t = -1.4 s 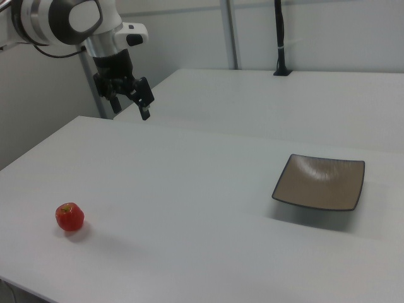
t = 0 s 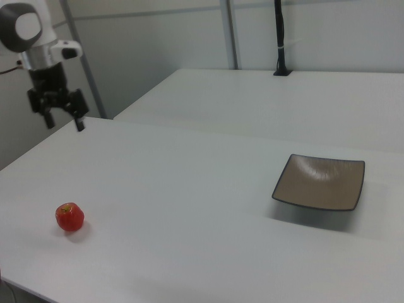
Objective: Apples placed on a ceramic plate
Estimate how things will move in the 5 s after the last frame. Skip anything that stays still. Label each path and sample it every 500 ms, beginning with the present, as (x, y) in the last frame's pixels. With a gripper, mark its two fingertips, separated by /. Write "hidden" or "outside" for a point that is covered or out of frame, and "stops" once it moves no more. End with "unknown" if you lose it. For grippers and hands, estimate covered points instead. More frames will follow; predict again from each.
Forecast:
red apple: (70, 217) (70, 217) (70, 217) (70, 217) (69, 218) (68, 218) (75, 199) (85, 173) (118, 149) (168, 125) (229, 130)
gripper: (83, 129)/(56, 127) (65, 163)/(38, 162) (72, 198)/(45, 196) (78, 209)/(52, 208) (77, 217)/(51, 215) (81, 223)/(55, 223) (85, 221)/(65, 221) (94, 194)/(75, 193) (115, 150)/(96, 148) (172, 125)/(149, 122) (248, 134)/(222, 134)

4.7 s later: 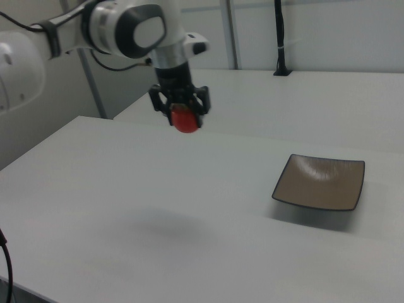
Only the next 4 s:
red apple: (185, 117) (252, 136) (286, 157) (307, 176) (314, 182) (319, 183) stops
gripper: (201, 126)/(175, 125) (272, 141)/(246, 141) (308, 166)/(282, 167) (325, 181)/(300, 182) (331, 189)/(306, 190) (336, 187)/(304, 188) (337, 171)/(305, 173) (290, 117)/(257, 117) (182, 107)/(156, 96)

